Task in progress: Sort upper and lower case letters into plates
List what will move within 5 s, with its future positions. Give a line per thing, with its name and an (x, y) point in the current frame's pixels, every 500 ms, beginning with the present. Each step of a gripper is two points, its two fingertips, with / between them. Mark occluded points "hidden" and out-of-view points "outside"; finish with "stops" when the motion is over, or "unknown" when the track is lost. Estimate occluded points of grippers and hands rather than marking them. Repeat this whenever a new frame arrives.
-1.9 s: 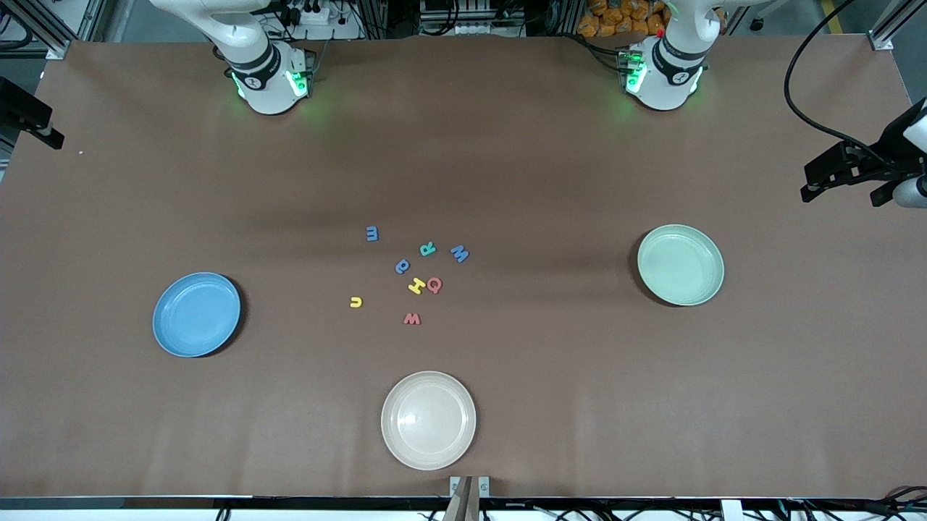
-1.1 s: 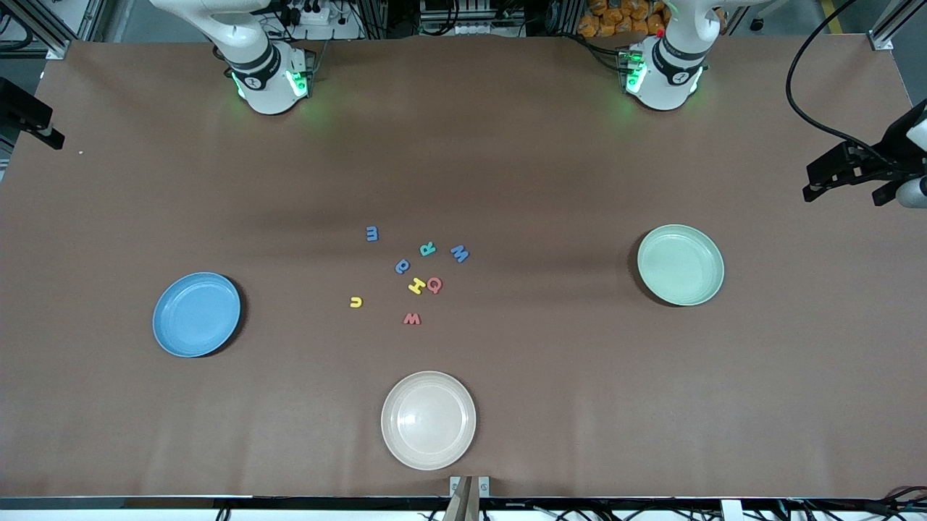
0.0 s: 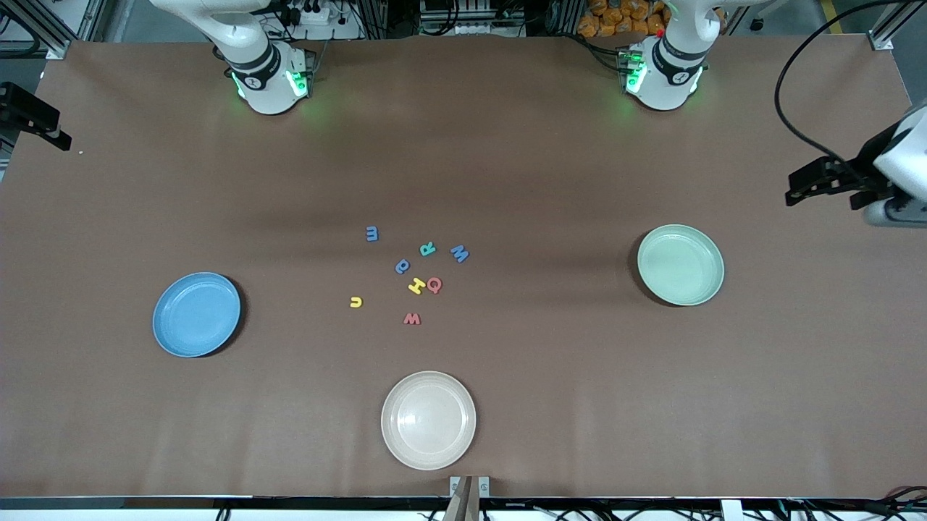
robot's left gripper: (790, 201)/(850, 203) (758, 205)/(814, 209) (667, 226)/(713, 219) (567, 252)/(607, 236) (496, 265)/(527, 243) (462, 265)/(488, 239) (443, 271)/(467, 244) (445, 272)/(468, 246) (449, 266)/(459, 256) (455, 259)/(465, 249) (516, 264)/(529, 256)
robot's right gripper: (5, 151)/(70, 146) (42, 181)/(101, 176) (100, 229)/(153, 223) (146, 262)/(195, 259) (169, 277)/(214, 274) (163, 285)/(207, 285) (153, 285)/(196, 286) (149, 289)/(193, 290) (142, 291)/(185, 293) (151, 293)/(193, 296) (178, 296)/(220, 296)

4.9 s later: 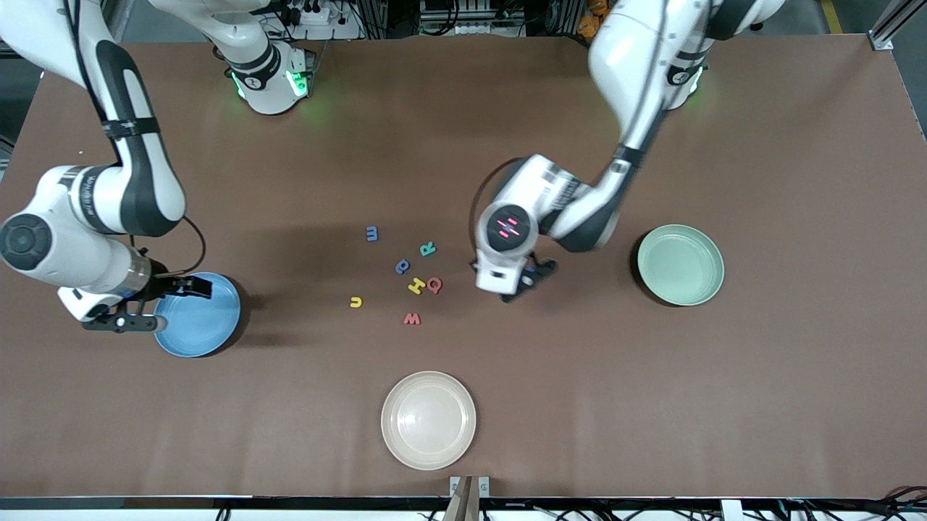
yellow letter u: (356, 302) (356, 302) (356, 302) (356, 302) (356, 302) (356, 303) (353, 305) (350, 307) hidden hidden (200, 333)
robot's left gripper: (493, 259)/(505, 251) (592, 267)/(605, 262) (673, 274)/(687, 271) (647, 276)/(682, 270) (549, 266)/(584, 248) (480, 278)/(504, 247) (444, 284)/(461, 250) (436, 290)/(455, 258) (443, 301)/(464, 270) (441, 317)/(465, 289) (411, 295)/(442, 273)
robot's right gripper: (167, 294)/(209, 294) (232, 302)/(274, 305) (293, 311)/(330, 319) (326, 306)/(361, 315) (340, 300)/(376, 308) (344, 301)/(372, 307) (351, 304)/(364, 307) (336, 311)/(349, 314) (232, 317)/(245, 320) (156, 314)/(171, 317) (153, 313)/(181, 319)

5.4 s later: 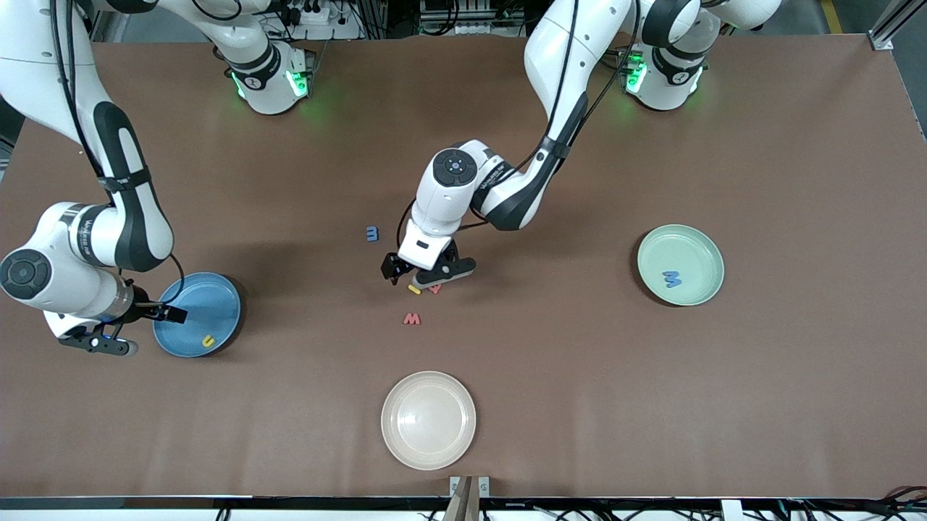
robot's left gripper: (393, 282)/(429, 272) (401, 278)/(436, 298) (420, 280)/(444, 309) (420, 281)/(448, 305) (419, 275)/(447, 297) (421, 273)/(445, 297) (423, 276)/(442, 295) (424, 280)/(439, 293) (425, 282)/(436, 291) (427, 280)/(438, 288) (454, 278)/(467, 286)
robot's right gripper: (142, 311)/(182, 319) (143, 311)/(182, 318) (137, 300)/(175, 309) (137, 293)/(175, 303) (137, 293)/(175, 302) (136, 292)/(174, 302) (136, 292)/(173, 302) (136, 292)/(173, 302) (135, 293)/(173, 303) (141, 295)/(178, 306) (177, 297)/(212, 314)

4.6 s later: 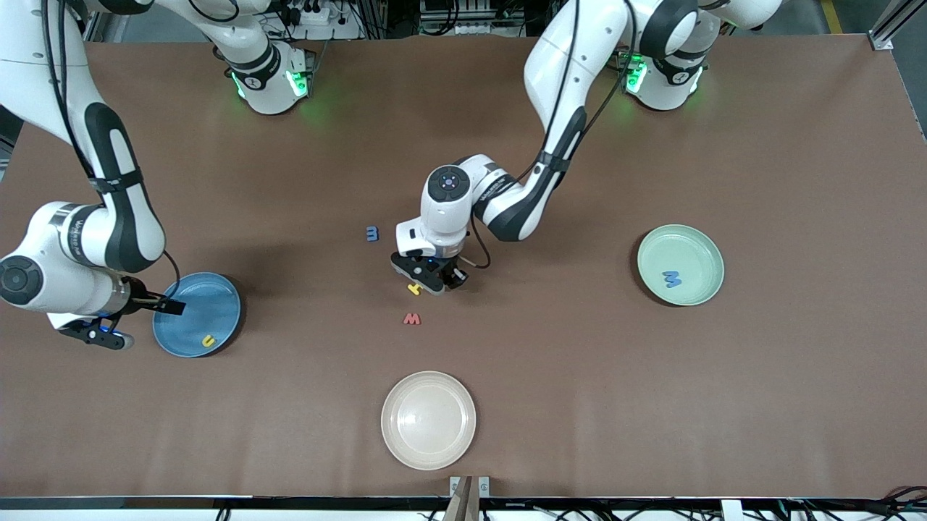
robot's left gripper: (430, 280)/(441, 287) (464, 278)/(476, 286) (541, 278)/(551, 289) (590, 278)/(600, 290) (629, 262)/(639, 274) (646, 253)/(656, 264) (630, 240)/(656, 268) (551, 231)/(584, 249) (501, 226)/(535, 237) (450, 221)/(485, 233) (413, 236)/(442, 260)
robot's right gripper: (144, 295)/(181, 307) (189, 297)/(223, 315) (262, 295)/(289, 320) (328, 292)/(348, 322) (370, 276)/(393, 302) (384, 254)/(409, 277) (384, 248)/(409, 271) (386, 251)/(410, 272) (396, 260)/(403, 267) (356, 284)/(363, 291) (246, 303)/(254, 310)

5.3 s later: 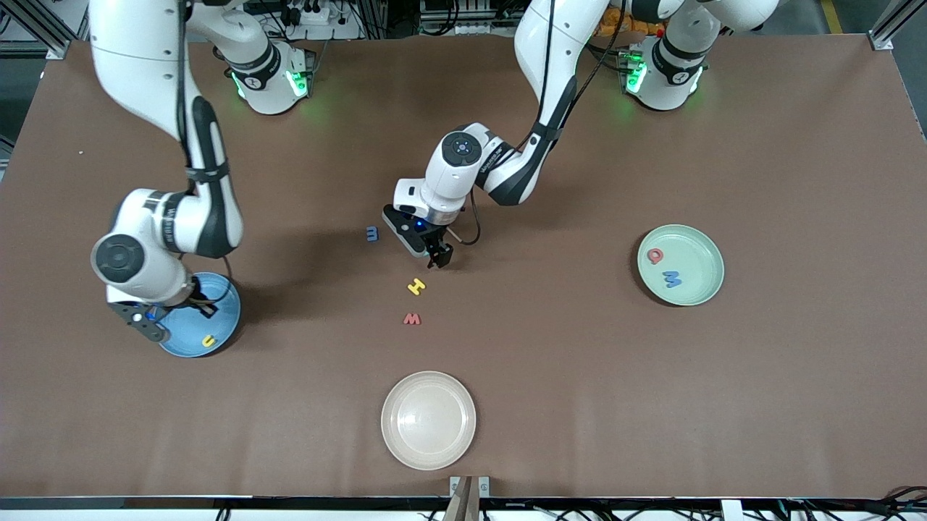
robot's left gripper: (406, 238)/(430, 265) (413, 239)/(428, 270) (416, 236)/(431, 266) (419, 244)/(428, 262) (419, 247)/(423, 257) (419, 246)/(424, 255) (473, 242)/(480, 252) (583, 260)/(589, 271) (642, 260)/(646, 271) (667, 254)/(671, 265) (669, 244)/(679, 267)
robot's right gripper: (201, 298)/(209, 306) (182, 292)/(207, 311) (182, 293)/(213, 316) (185, 295)/(217, 318) (182, 300)/(214, 323) (194, 313)/(224, 338) (242, 321)/(273, 343) (311, 316)/(348, 327) (360, 318)/(399, 322) (392, 325)/(430, 327) (398, 319)/(435, 323)

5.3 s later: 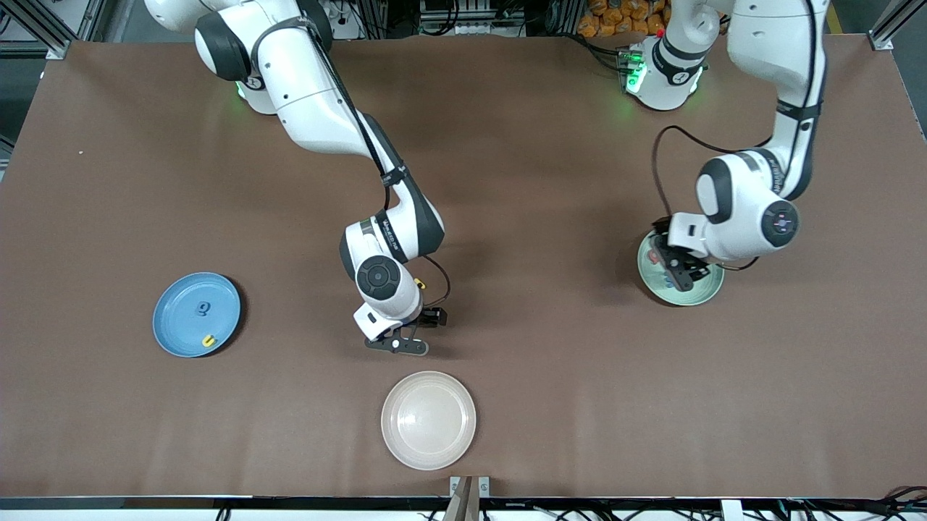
robot's left gripper: (653, 239)/(673, 270) (575, 235)/(602, 260) (531, 229)/(558, 252) (488, 228)/(518, 246) (442, 224)/(473, 243) (401, 245)/(432, 269) (396, 265)/(422, 293) (404, 274)/(429, 299) (406, 278)/(428, 299) (409, 286)/(419, 296) (408, 287)/(418, 296)
robot's right gripper: (398, 318)/(435, 321) (398, 316)/(435, 320) (404, 320)/(424, 322) (393, 330)/(409, 333) (285, 341)/(301, 347) (189, 312)/(206, 317) (167, 306)/(199, 317) (164, 306)/(203, 320) (169, 307)/(208, 320) (177, 309)/(216, 322) (205, 307)/(244, 319)

